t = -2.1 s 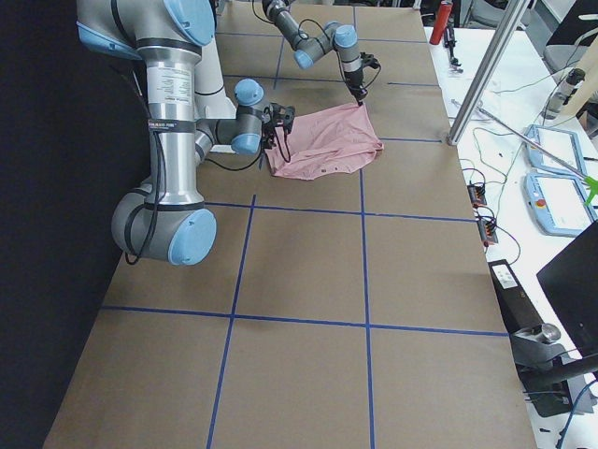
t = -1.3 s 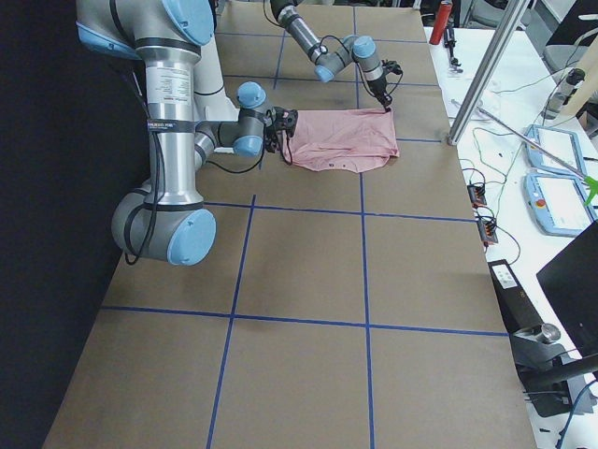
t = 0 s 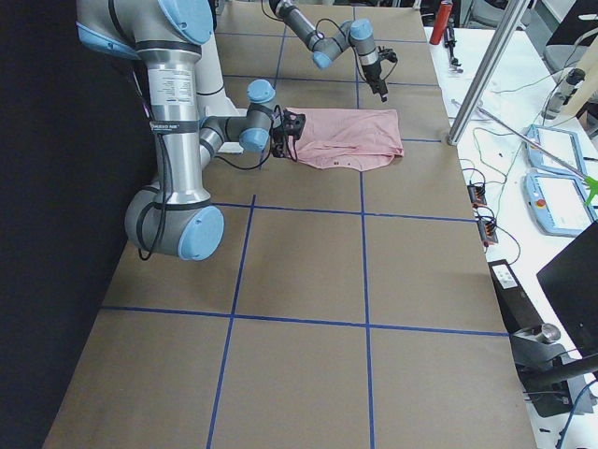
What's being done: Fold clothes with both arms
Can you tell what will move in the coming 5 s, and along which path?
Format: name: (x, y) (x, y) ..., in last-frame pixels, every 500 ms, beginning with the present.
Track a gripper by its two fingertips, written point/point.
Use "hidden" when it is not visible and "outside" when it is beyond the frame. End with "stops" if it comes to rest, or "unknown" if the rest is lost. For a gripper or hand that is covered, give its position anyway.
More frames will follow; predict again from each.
robot's left gripper: (368, 90)/(376, 98) (316, 91)/(328, 98) (281, 106)/(295, 114) (279, 109)/(292, 116) (284, 109)/(297, 115) (284, 110)/(294, 116) (286, 113)/(291, 115) (288, 112)/(288, 112) (291, 109)/(291, 109) stops
robot's right gripper: (291, 136)/(284, 155) (294, 134)/(287, 153) (295, 134)/(287, 152) (295, 133)/(288, 152) (295, 133)/(288, 152) (295, 134)/(288, 152) (295, 134)/(288, 152) (295, 135)/(288, 153) (298, 136)/(288, 153) (302, 139)/(290, 153) (302, 145)/(289, 158)

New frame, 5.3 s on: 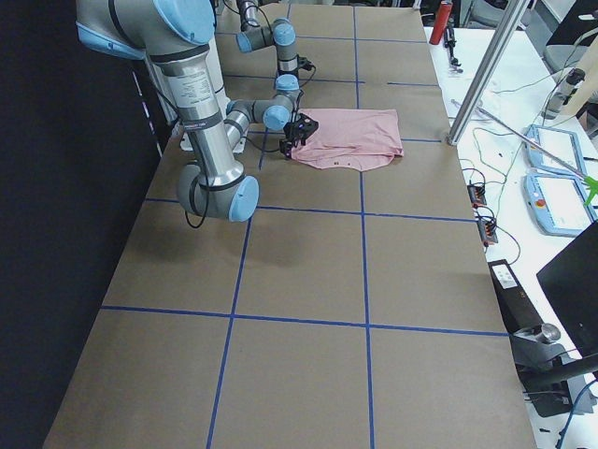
pink shirt: (345, 138) (345, 138) (345, 138) (345, 137) (346, 137) (345, 136) (338, 134) (331, 133) (331, 132) (338, 133) (345, 134)
robot's left gripper: (293, 108)/(293, 109) (293, 109)/(293, 109) (293, 109)/(293, 109) (293, 109)/(293, 109) (293, 109)/(293, 109) (287, 104)/(287, 104) (264, 95)/(265, 95) (275, 90)/(276, 90) (309, 88)/(309, 88) (322, 92)/(322, 92) (337, 95)/(338, 95)
robot's right gripper: (303, 146)/(290, 158) (301, 148)/(288, 159) (300, 148)/(289, 158) (300, 148)/(292, 155) (298, 149)/(296, 151) (296, 141)/(295, 142) (278, 133)/(277, 134) (283, 128)/(283, 129) (313, 127)/(312, 129) (339, 130)/(338, 131) (356, 133)/(355, 135)

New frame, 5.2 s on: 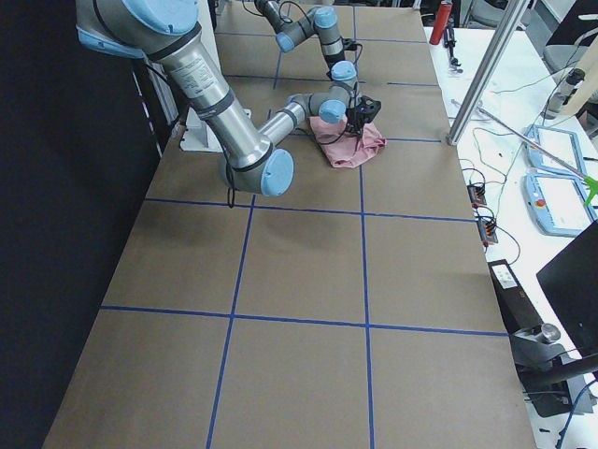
robot's left gripper: (351, 93)/(351, 93) (374, 78)/(384, 81) (374, 65)/(387, 70) (381, 22)/(387, 30) outside/(374, 4) outside outside outside outside/(344, 0) stops
robot's right gripper: (368, 134)/(367, 136) (405, 126)/(396, 140) (420, 129)/(412, 147) (423, 172)/(426, 193) (396, 250)/(406, 280) (345, 279)/(351, 314) (338, 279)/(345, 314) (333, 295)/(338, 330) (346, 303)/(348, 338) (353, 293)/(354, 327) (352, 291)/(353, 326)

